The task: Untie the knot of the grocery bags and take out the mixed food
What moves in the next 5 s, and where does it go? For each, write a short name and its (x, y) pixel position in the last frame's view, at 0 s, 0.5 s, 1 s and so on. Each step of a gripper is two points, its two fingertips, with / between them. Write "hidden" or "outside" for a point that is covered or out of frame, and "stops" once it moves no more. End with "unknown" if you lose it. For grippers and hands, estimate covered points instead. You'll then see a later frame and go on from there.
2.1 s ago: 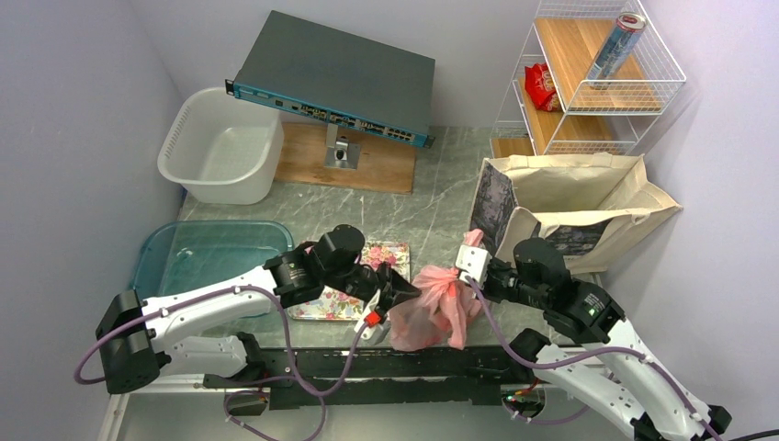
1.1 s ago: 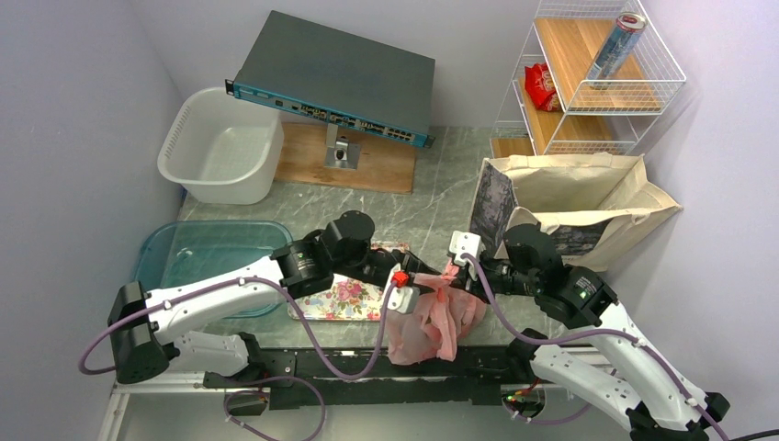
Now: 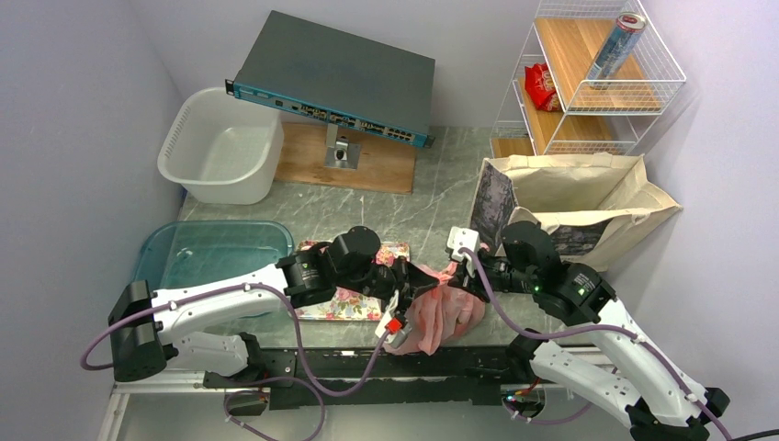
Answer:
pink plastic grocery bag: (435, 312) (450, 293) (444, 282) (447, 276) (441, 280) (456, 295) (459, 297) (452, 294) (438, 290) (435, 299) (436, 300)
robot's left gripper: (436, 286)/(436, 286) (410, 306)/(410, 306) (407, 216)/(404, 258) (408, 228)/(403, 272) (436, 256)/(435, 261) (434, 272)/(434, 272) (431, 269)/(431, 269) (415, 251)/(415, 271) (414, 257)/(412, 275) (431, 267)/(427, 278) (431, 271)/(429, 274)
robot's right gripper: (449, 280)/(449, 280) (462, 262)/(462, 262) (459, 259)/(459, 259) (464, 246)/(465, 246) (449, 279)/(456, 248) (441, 268)/(445, 250) (446, 283)/(447, 279) (450, 271)/(450, 271) (445, 262)/(445, 262) (434, 270)/(434, 270) (434, 270)/(434, 270)

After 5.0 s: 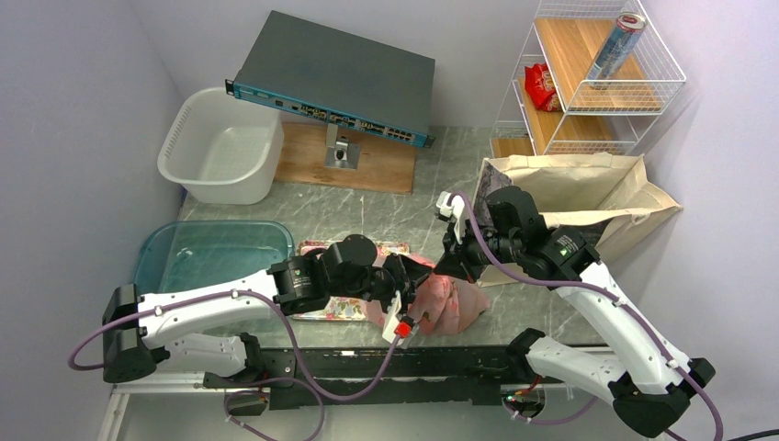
pink plastic grocery bag: (436, 300) (437, 300) (441, 299) (451, 297) (458, 298) (460, 299) (466, 304) (457, 299) (458, 296) (460, 293) (467, 294)
robot's left gripper: (431, 271)/(429, 274) (430, 270)/(429, 272) (422, 272)/(422, 272) (402, 257)/(400, 264) (434, 267)/(429, 275) (438, 273)/(431, 284) (441, 267)/(438, 271) (430, 259)/(430, 259) (413, 254)/(413, 254) (396, 236)/(395, 243) (437, 262)/(427, 281)
robot's right gripper: (434, 270)/(434, 270) (435, 270)/(435, 270) (448, 268)/(448, 268) (465, 269)/(465, 269) (452, 269)/(452, 269) (448, 268)/(448, 268) (448, 270)/(448, 270) (453, 267)/(453, 267) (460, 261)/(460, 261) (487, 269)/(487, 269) (473, 265)/(473, 265)

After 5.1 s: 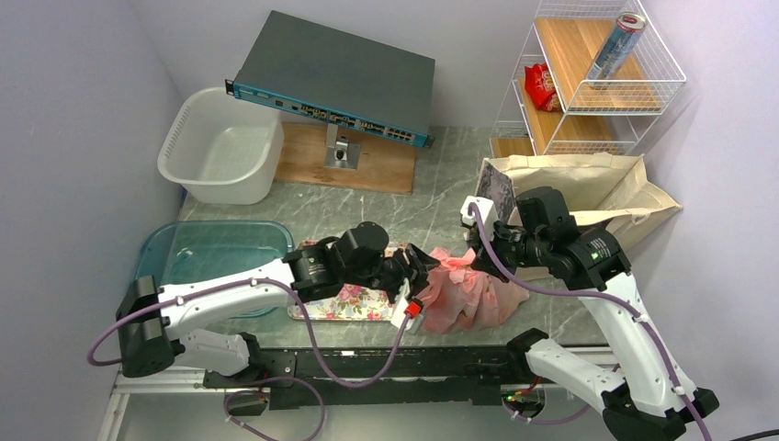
pink plastic grocery bag: (469, 295) (470, 295) (472, 296) (468, 292) (441, 279) (445, 286) (447, 289) (451, 291) (451, 293) (449, 285) (451, 278)
robot's left gripper: (439, 265)/(430, 283) (445, 261)/(442, 267) (452, 249)/(446, 261) (450, 253)/(450, 253) (429, 241)/(429, 241) (433, 251)/(433, 251) (439, 256)/(439, 256) (437, 257)/(437, 257) (427, 262)/(427, 262) (418, 263)/(418, 263) (421, 250)/(421, 250)
robot's right gripper: (472, 265)/(472, 265) (470, 268)/(470, 268) (467, 267)/(467, 267) (468, 267)/(468, 267) (480, 258)/(480, 258) (470, 260)/(483, 233) (458, 270)/(465, 253) (457, 264)/(457, 264) (462, 260)/(462, 260) (482, 236)/(482, 236) (493, 231)/(501, 226)

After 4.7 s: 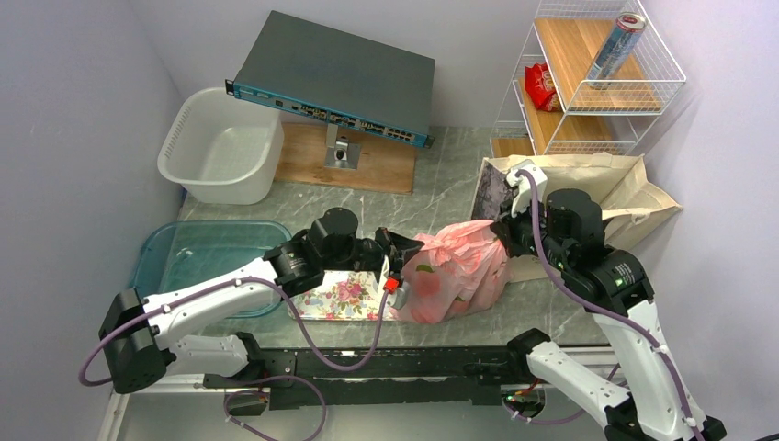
pink plastic grocery bag: (450, 275) (452, 281) (453, 284) (456, 275) (469, 266) (462, 266) (456, 266) (458, 256) stops
robot's left gripper: (422, 247)/(422, 247) (420, 257)/(420, 257) (424, 256)/(424, 256) (428, 244)/(428, 244) (412, 249)/(412, 249) (387, 199)/(396, 225) (434, 177)/(453, 215) (394, 177)/(407, 190) (363, 177)/(385, 200) (392, 174)/(404, 208) (413, 204)/(413, 204)
robot's right gripper: (494, 224)/(494, 224) (467, 246)/(492, 218) (446, 246)/(457, 222) (467, 221)/(467, 221) (507, 207)/(507, 207) (495, 220)/(495, 220) (484, 212)/(484, 212) (494, 206)/(494, 206) (501, 214)/(501, 214) (493, 216)/(493, 216) (494, 206)/(494, 206)

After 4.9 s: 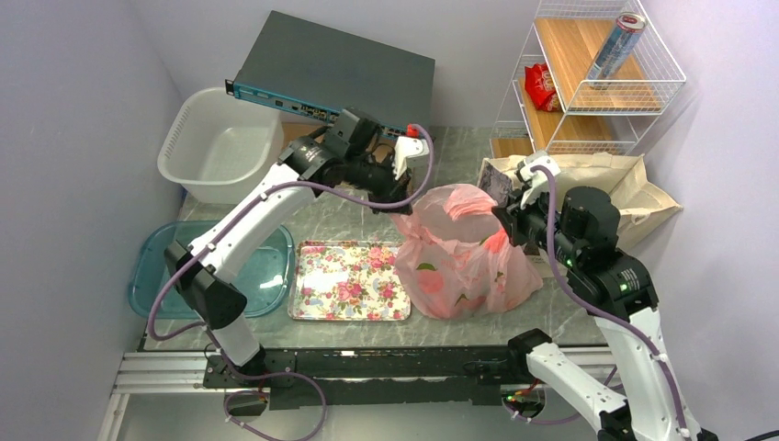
pink plastic grocery bag: (464, 255) (458, 255) (452, 255) (447, 256) (451, 246) (465, 249) (469, 267) (467, 280) (467, 272) (466, 265) (454, 273)
robot's left gripper: (411, 211)/(411, 211) (383, 280)/(383, 280) (403, 256)/(403, 256) (407, 253)/(407, 253) (391, 251)/(391, 251) (368, 252)/(368, 252) (370, 282)/(370, 282) (388, 249)/(367, 286) (433, 217)/(428, 260) (448, 171)/(448, 171) (442, 226)/(442, 226)
robot's right gripper: (493, 207)/(493, 207) (491, 224)/(509, 216) (470, 230)/(501, 199) (461, 237)/(488, 205) (518, 202)/(518, 202) (535, 193)/(535, 193) (519, 201)/(519, 201) (509, 230)/(509, 230) (508, 238)/(508, 238) (526, 206)/(526, 206) (495, 273)/(528, 243)

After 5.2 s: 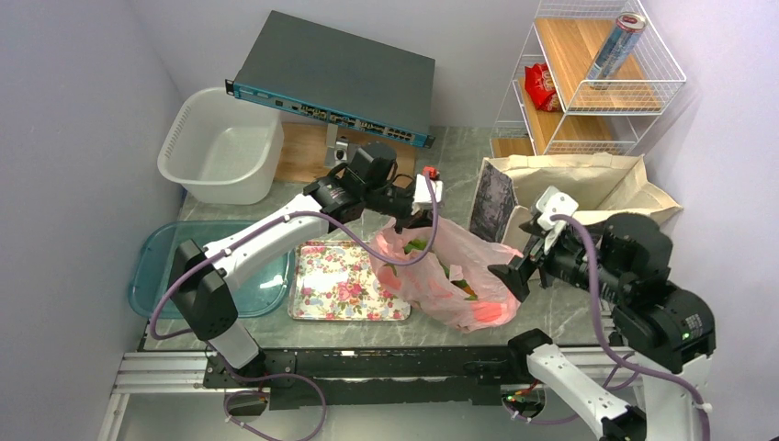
pink plastic grocery bag: (449, 275) (437, 275) (435, 273) (441, 266) (448, 259) (446, 264) (442, 271) (439, 275) (439, 275) (441, 273) (448, 269)
robot's left gripper: (443, 226)/(443, 226) (443, 217)/(443, 217) (417, 210)/(420, 242) (447, 182)/(447, 182) (412, 194)/(413, 229) (445, 245)/(442, 259) (374, 292)/(367, 313) (423, 253)/(420, 276) (429, 255)/(429, 292) (435, 269)/(437, 290) (447, 287)/(447, 287)
robot's right gripper: (488, 264)/(517, 227) (451, 255)/(469, 223) (474, 249)/(474, 249) (487, 214)/(487, 214) (478, 256)/(478, 256) (471, 258)/(471, 258) (481, 253)/(481, 253) (467, 246)/(467, 246) stops

